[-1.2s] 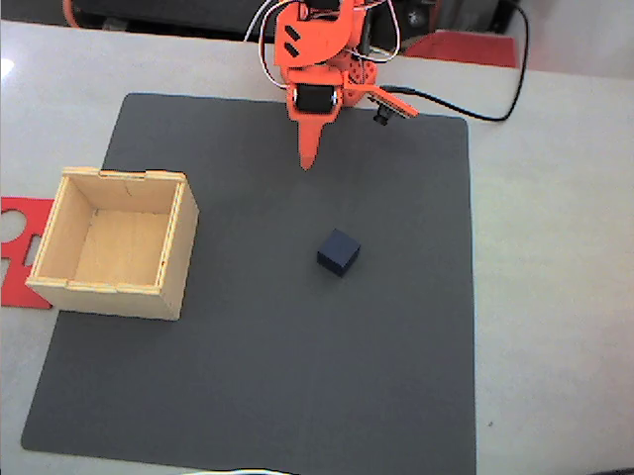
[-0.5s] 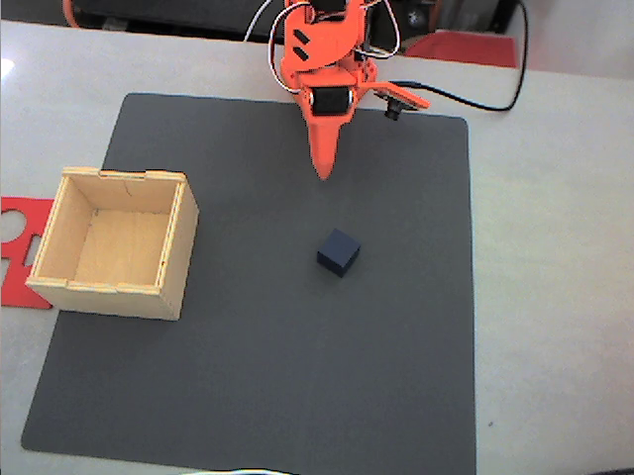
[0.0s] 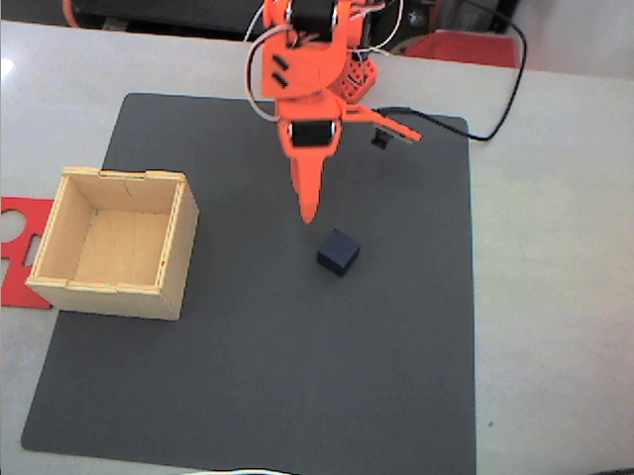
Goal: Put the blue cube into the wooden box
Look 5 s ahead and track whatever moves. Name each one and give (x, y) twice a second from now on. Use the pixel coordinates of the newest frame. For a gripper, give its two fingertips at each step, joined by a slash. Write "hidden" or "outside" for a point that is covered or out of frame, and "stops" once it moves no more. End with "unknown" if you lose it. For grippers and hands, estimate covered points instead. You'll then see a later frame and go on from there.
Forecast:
dark blue cube: (339, 252) (339, 252) (339, 252) (339, 252) (312, 264) (216, 253) (77, 183) (57, 195) (85, 206) (68, 184) (78, 215)
gripper: (300, 196)/(306, 219) (299, 202)/(330, 230) (296, 233)/(336, 256) (324, 247)/(362, 271) (327, 258)/(344, 272) (170, 231)/(175, 248) (10, 120)/outside (65, 206)/(52, 222) (107, 205)/(95, 223) (73, 177)/(58, 193) (85, 210)/(72, 227)

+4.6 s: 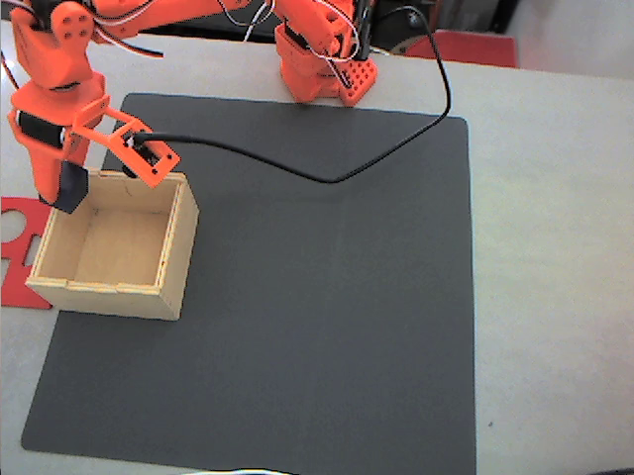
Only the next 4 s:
dark blue cube: (64, 186) (81, 222) (102, 239) (100, 247) (99, 254) stops
gripper: (71, 182)/(57, 198) (88, 216)/(75, 233) (107, 234)/(96, 252) (112, 234)/(100, 258) (99, 139)/(99, 139) (270, 16)/(270, 16) (282, 31)/(282, 31) (290, 152)/(290, 152) (294, 165)/(294, 165)

